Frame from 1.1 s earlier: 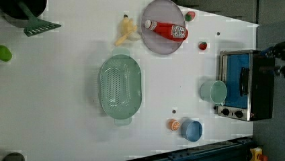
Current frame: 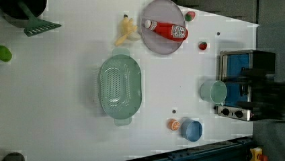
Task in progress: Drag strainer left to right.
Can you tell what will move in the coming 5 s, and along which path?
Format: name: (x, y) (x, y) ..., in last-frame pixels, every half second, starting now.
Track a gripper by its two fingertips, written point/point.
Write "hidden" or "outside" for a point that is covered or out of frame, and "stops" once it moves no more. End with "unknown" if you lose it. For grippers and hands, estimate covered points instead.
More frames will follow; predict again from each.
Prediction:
green oval strainer: (120, 87) (120, 87) (120, 87) (121, 88) (126, 88) (137, 87) (147, 87) (163, 86) (176, 85) (185, 86) (190, 87)
black two-finger gripper: (224, 80)/(236, 104) (144, 87)/(156, 111) (122, 86)/(130, 109) (119, 85)/(123, 106) (129, 82)/(132, 102) (140, 80)/(143, 100) (153, 78)/(154, 97) (166, 77)/(168, 95) (179, 76)/(180, 94) (187, 76)/(189, 94) (190, 78)/(193, 96)

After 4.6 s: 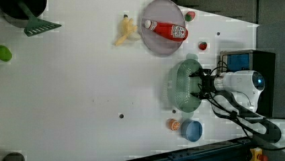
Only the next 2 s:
black two-finger gripper: (189, 76)/(191, 93) (192, 79)/(194, 97) (220, 79)/(225, 98) (249, 80)/(255, 100) (277, 80)/(284, 102)

